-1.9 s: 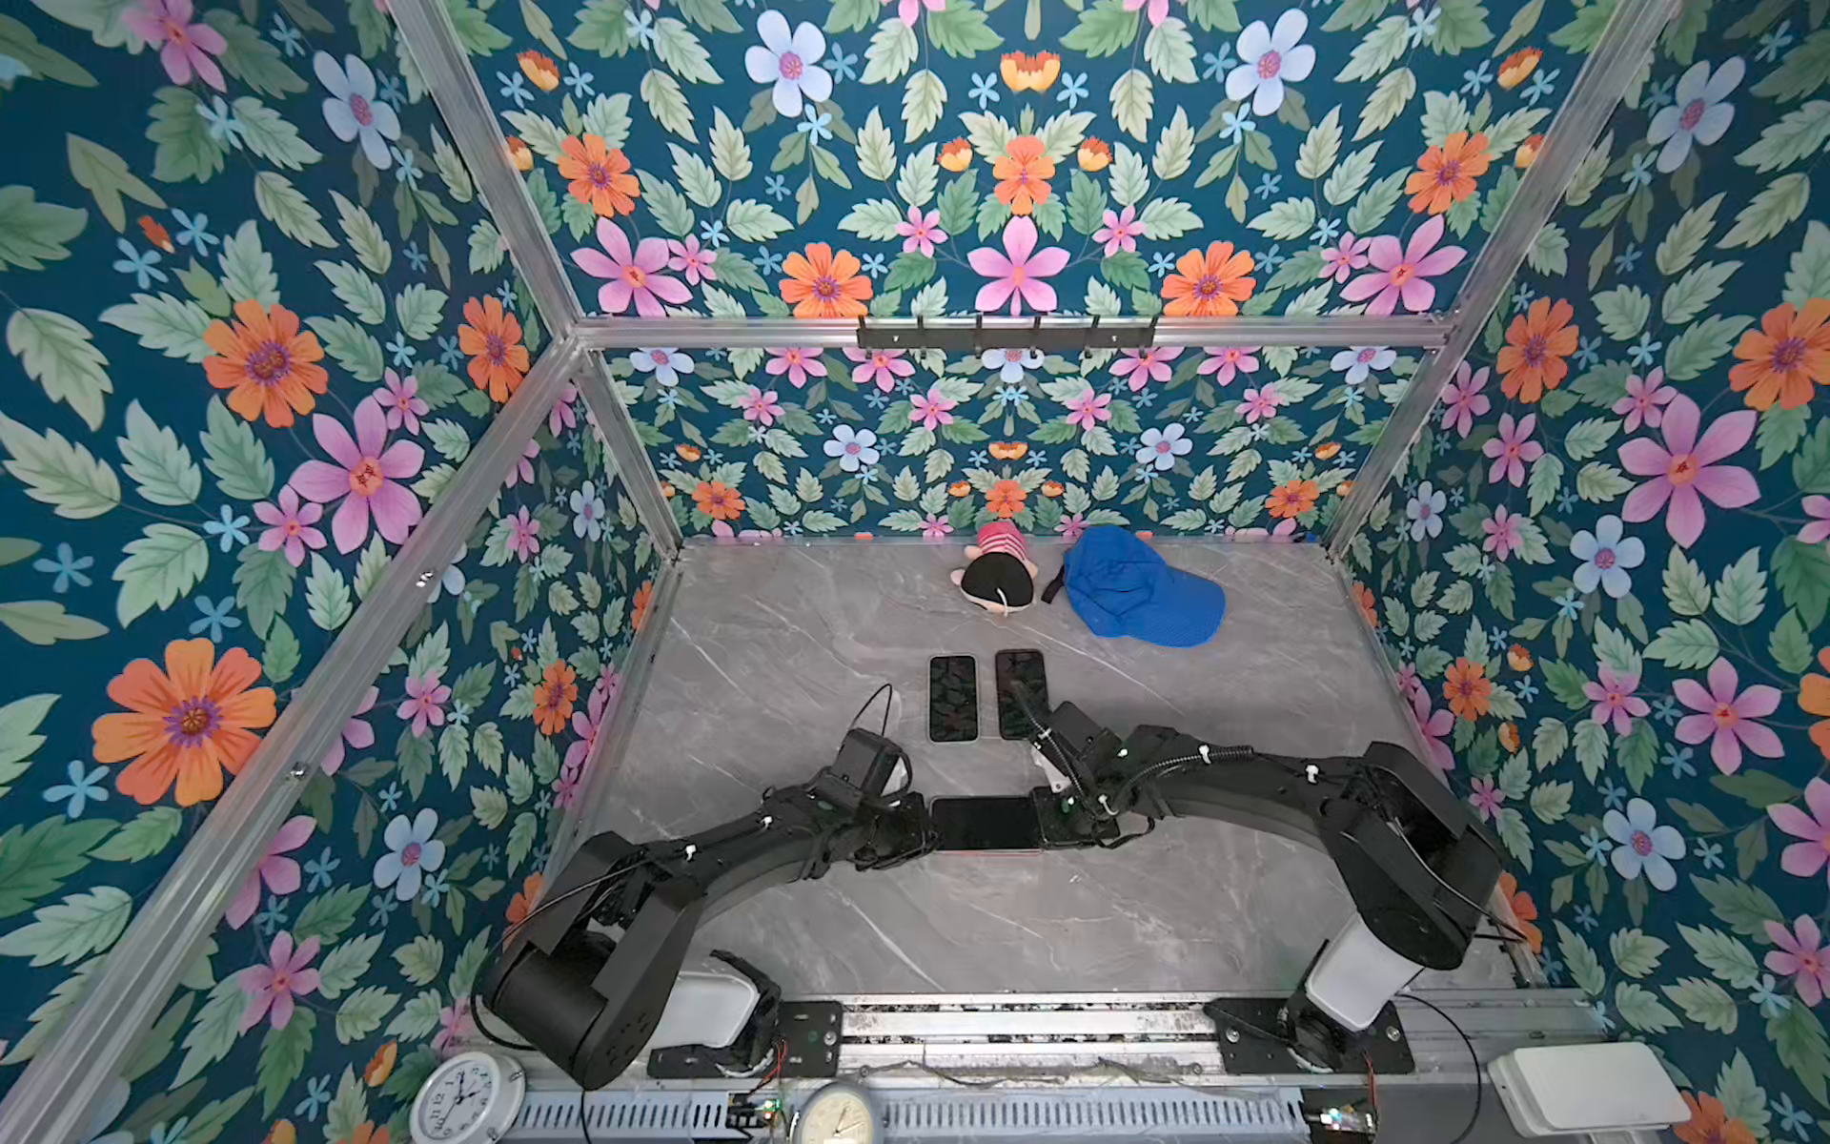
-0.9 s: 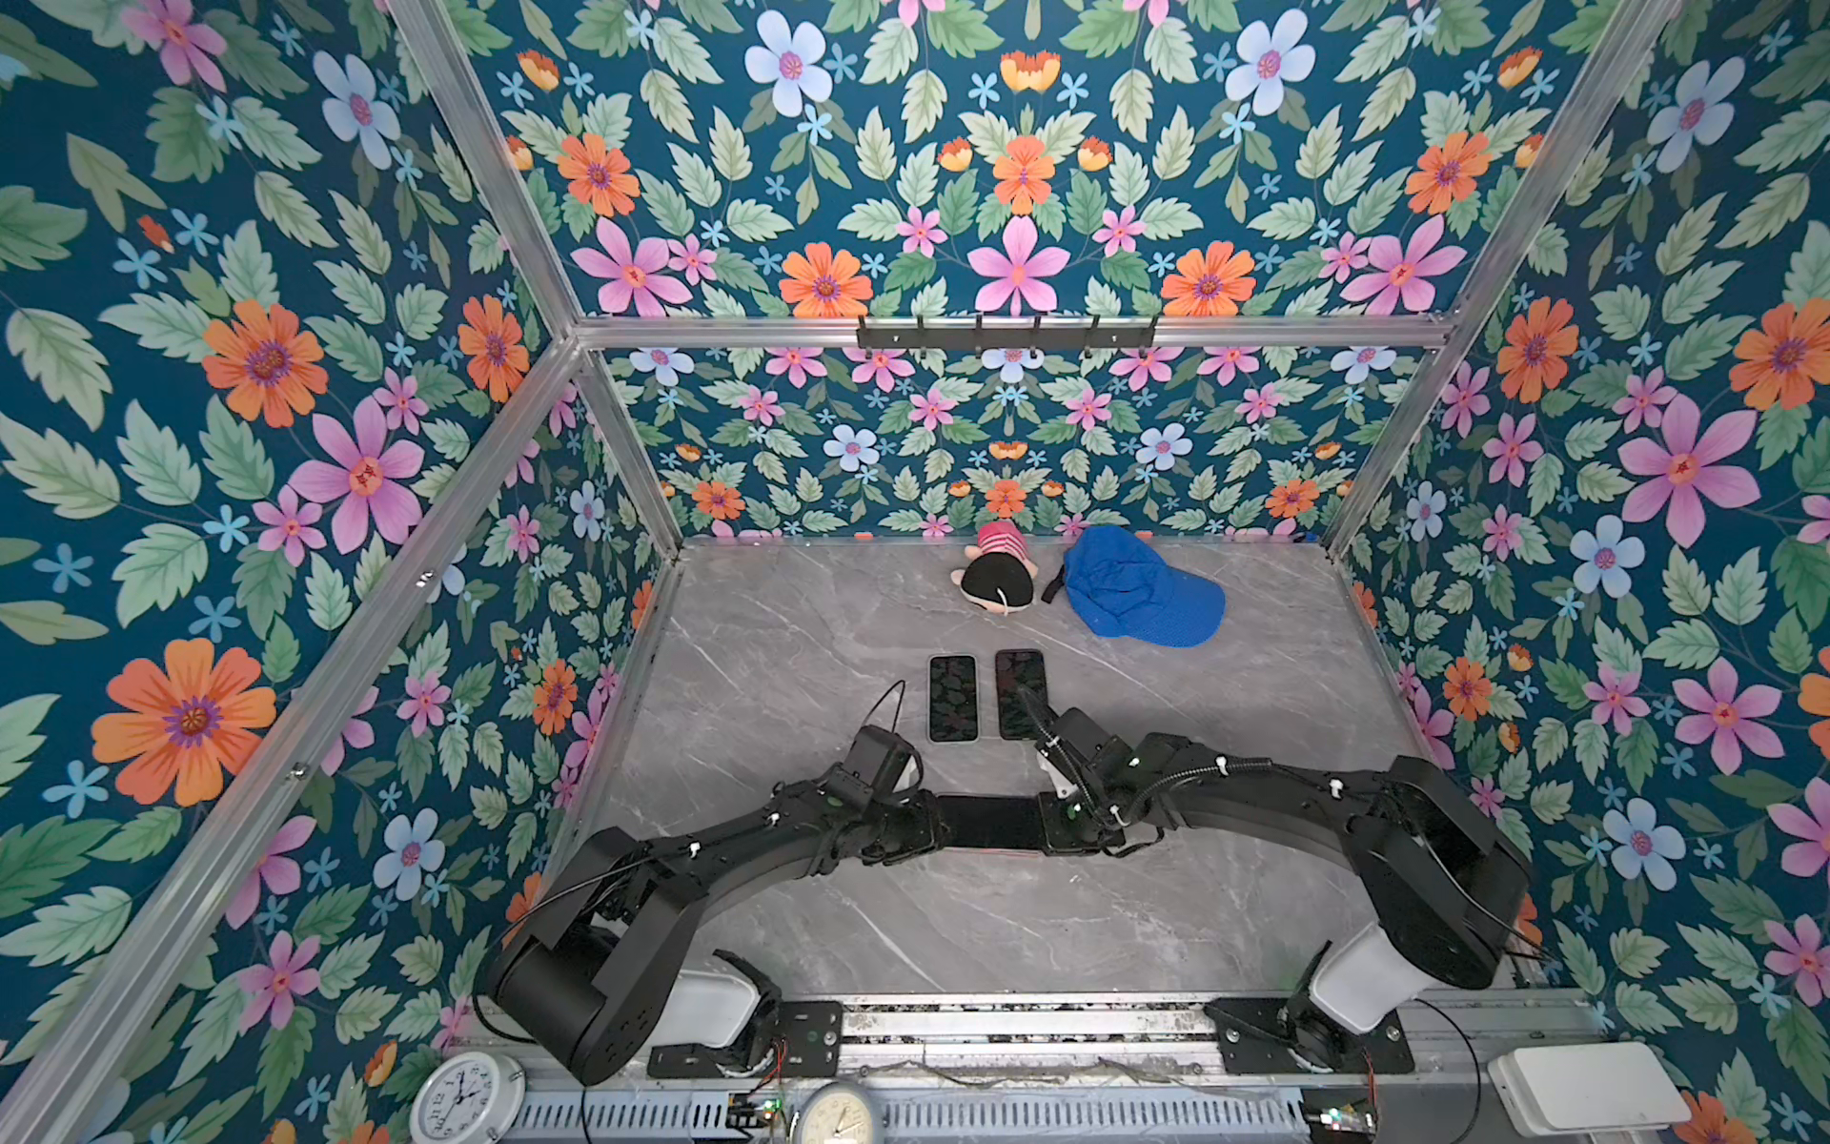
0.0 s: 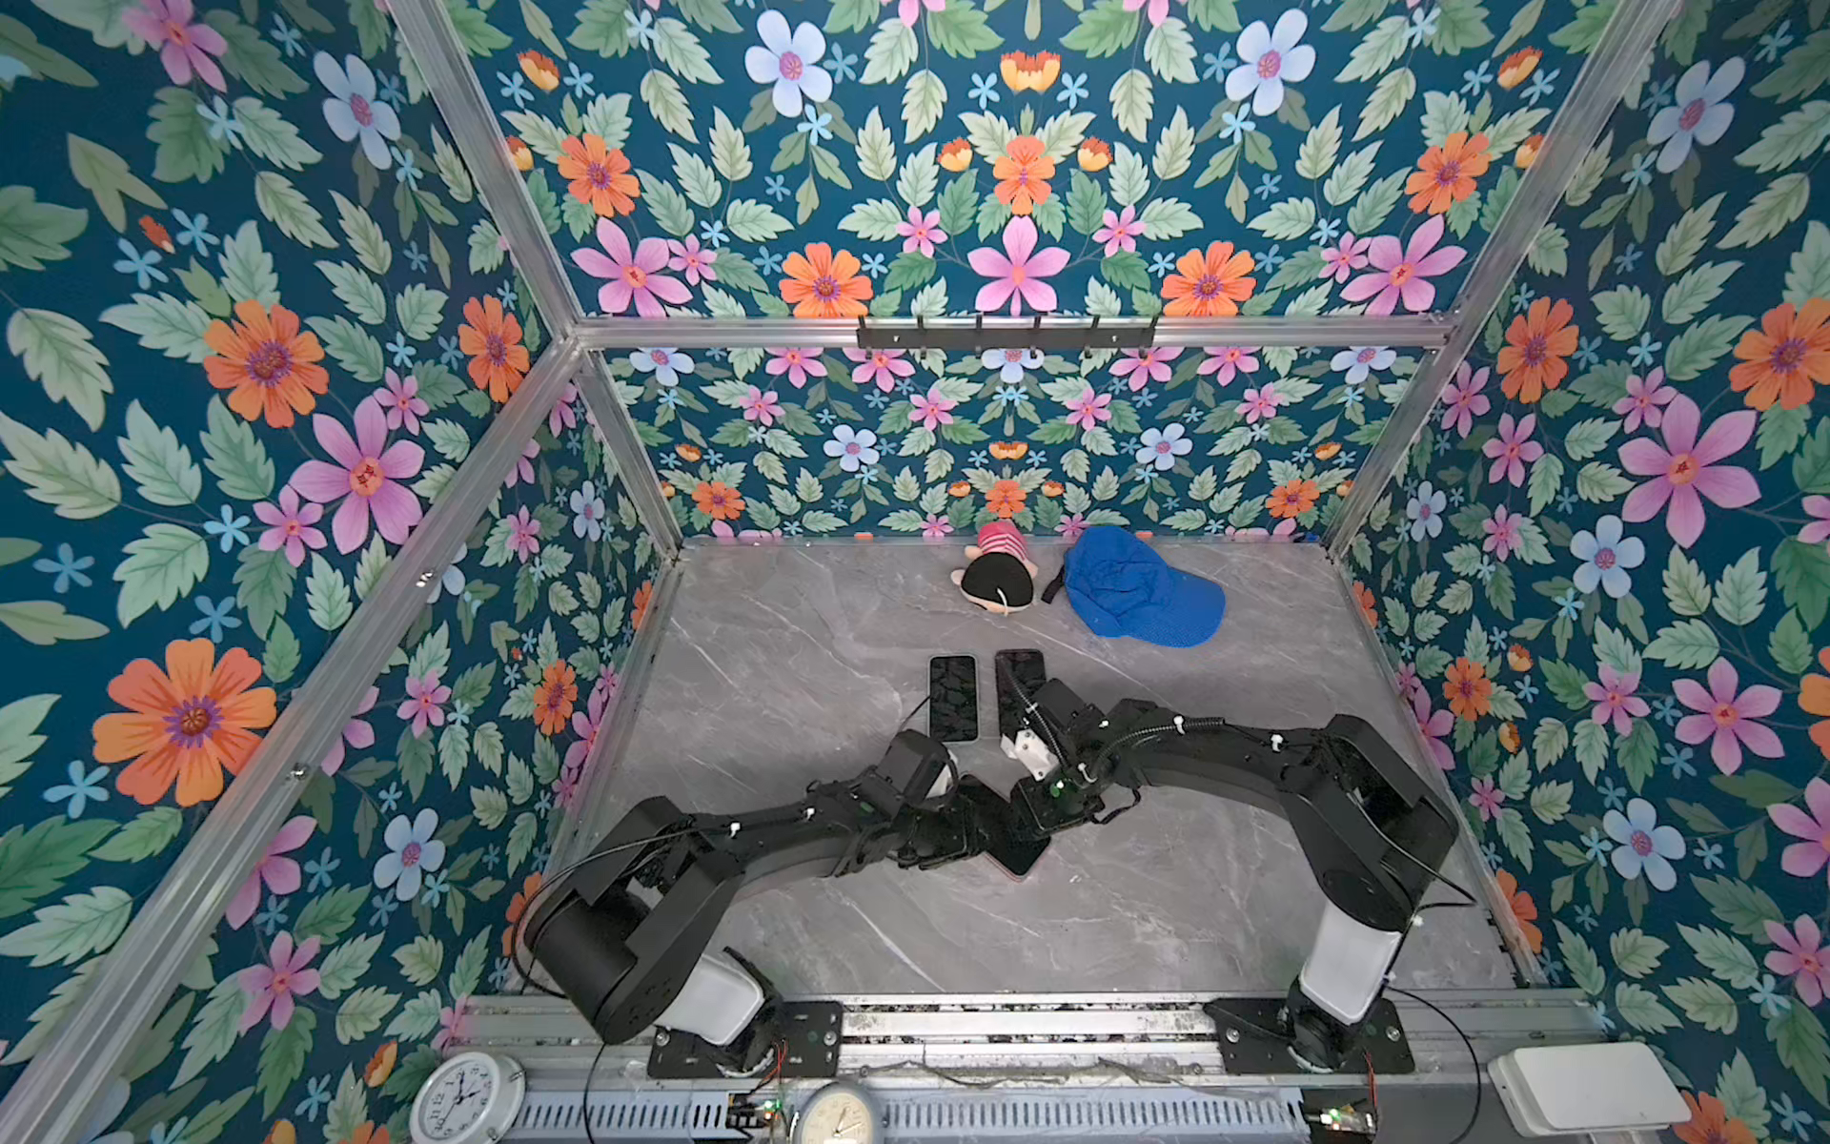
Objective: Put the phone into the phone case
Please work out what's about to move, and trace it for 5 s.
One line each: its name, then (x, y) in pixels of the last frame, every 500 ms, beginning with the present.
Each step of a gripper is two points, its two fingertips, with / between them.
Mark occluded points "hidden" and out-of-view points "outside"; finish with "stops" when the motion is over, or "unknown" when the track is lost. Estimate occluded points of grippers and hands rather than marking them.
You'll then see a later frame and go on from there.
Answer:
robot's left gripper: (966, 847)/(990, 841) (980, 833)/(997, 828) (978, 879)/(991, 875) (990, 875)/(992, 875) (983, 875)/(991, 872) (976, 870)/(995, 865) (987, 871)/(998, 868) stops
robot's right gripper: (1012, 835)/(1038, 826) (1023, 852)/(1048, 849) (1029, 856)/(1056, 857) (1022, 864)/(1048, 865) (1024, 865)/(1049, 865) (1034, 868)/(1050, 868) stops

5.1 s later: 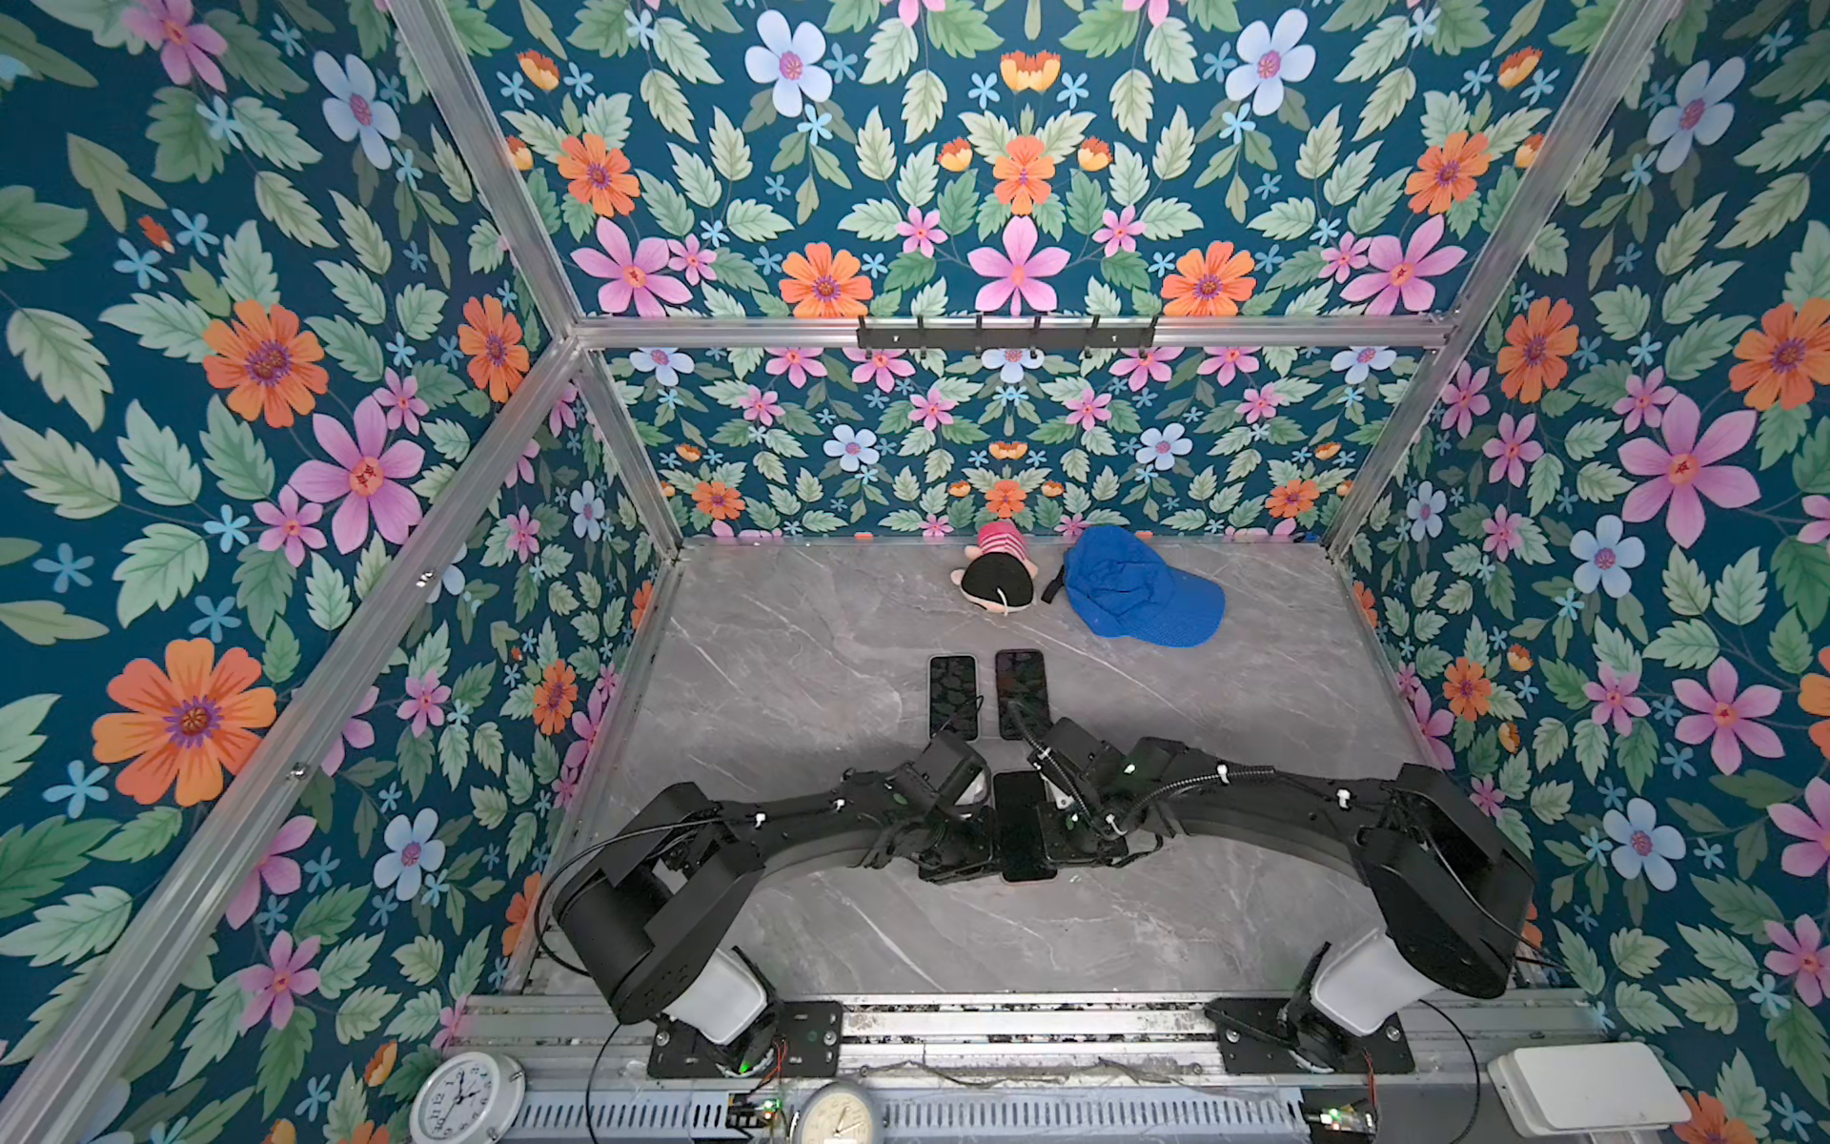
black smartphone in case: (1024, 824) (1024, 824) (1024, 824) (1035, 818) (1074, 781) (1103, 707) (1099, 686) stops
robot's left gripper: (999, 867)/(1003, 865) (953, 842)/(981, 833) (917, 846)/(964, 829) (915, 848)/(963, 832) (928, 816)/(975, 802) (944, 780)/(989, 768) (943, 778)/(988, 767) (940, 781)/(985, 769) (926, 763)/(975, 752) (885, 734)/(949, 725) (777, 742)/(846, 730)
robot's right gripper: (1036, 857)/(1061, 856) (1007, 824)/(1066, 820) (996, 826)/(1061, 818) (1004, 830)/(1058, 824) (1057, 777)/(1108, 776) (1082, 700)/(1129, 696) (1075, 691)/(1120, 686) (1079, 689)/(1124, 688) (1074, 687)/(1136, 686) (1102, 700)/(1167, 699) (1185, 723)/(1253, 715)

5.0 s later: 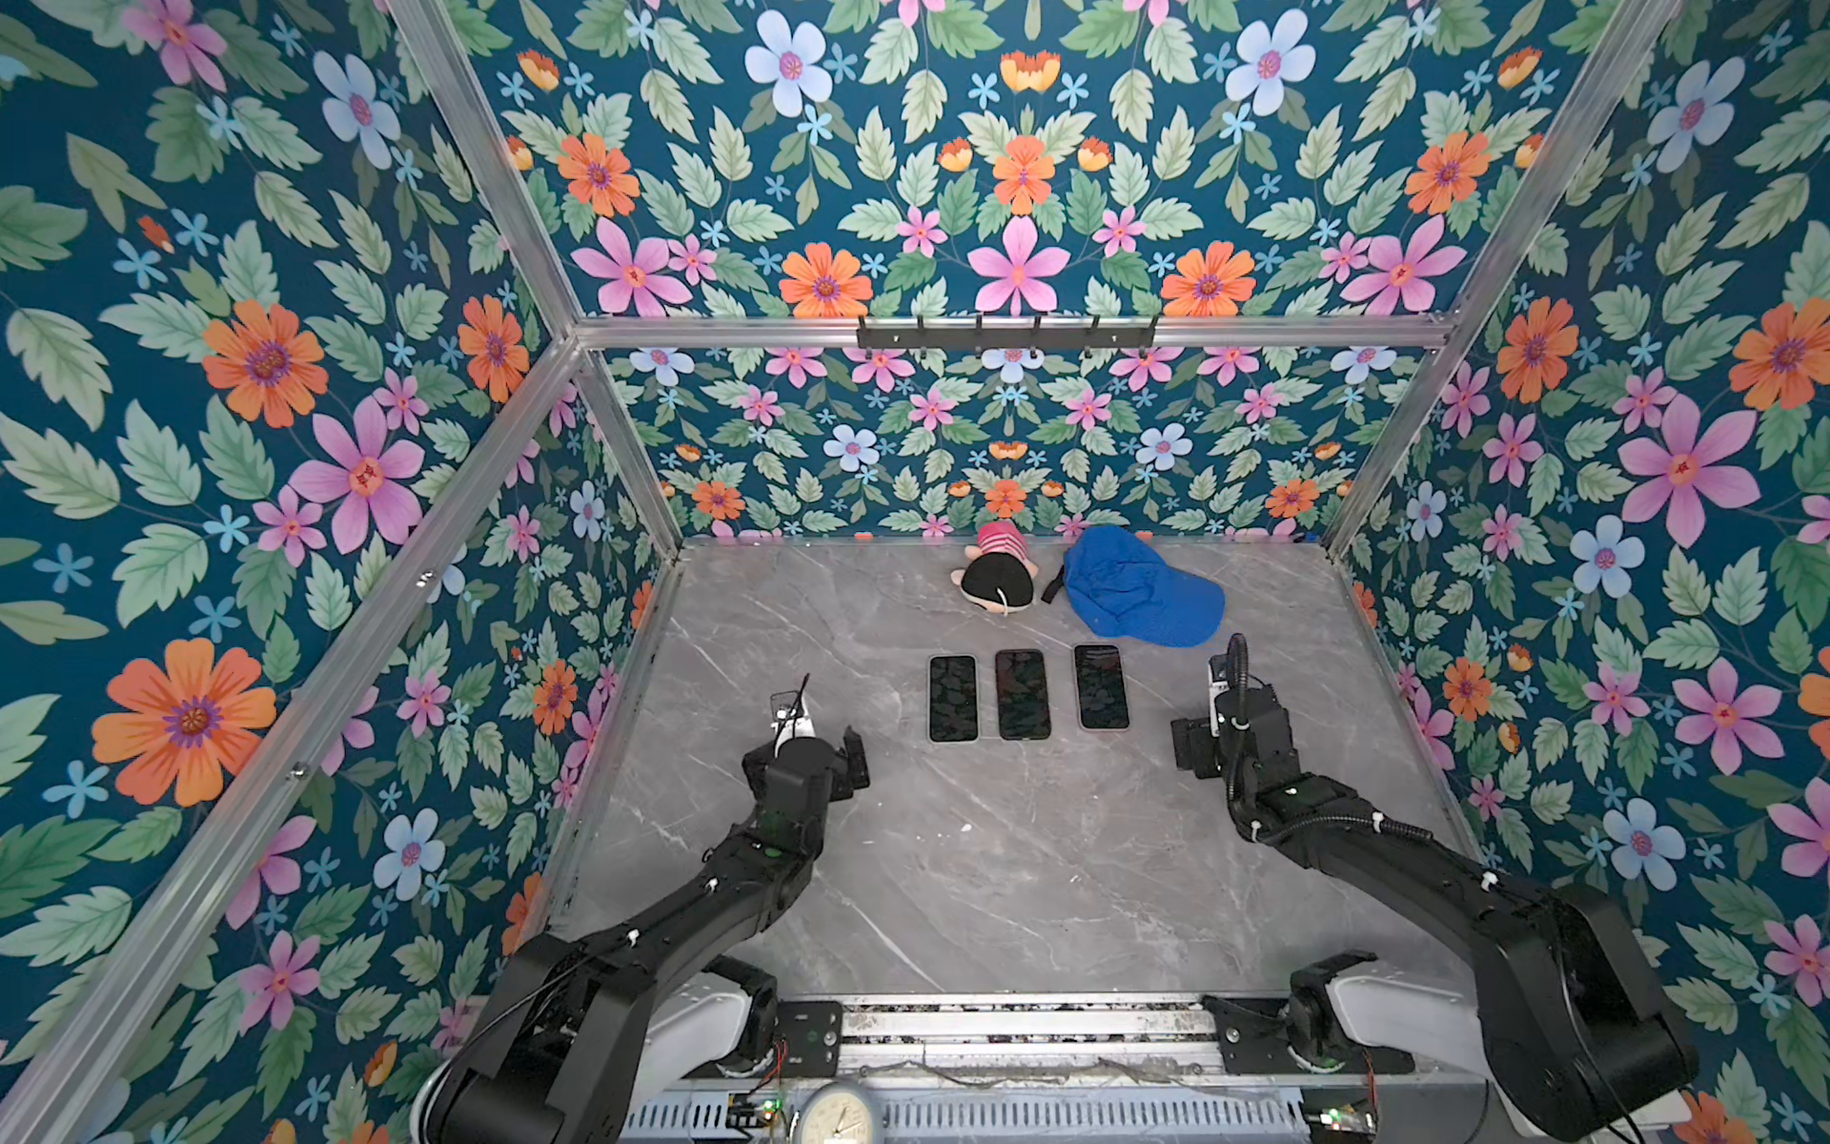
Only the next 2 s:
robot's left gripper: (777, 742)/(846, 730) (747, 692)/(815, 688) (732, 710)/(799, 704) (731, 689)/(799, 685) (729, 688)/(797, 683)
robot's right gripper: (1185, 723)/(1253, 715) (1220, 708)/(1290, 712) stops

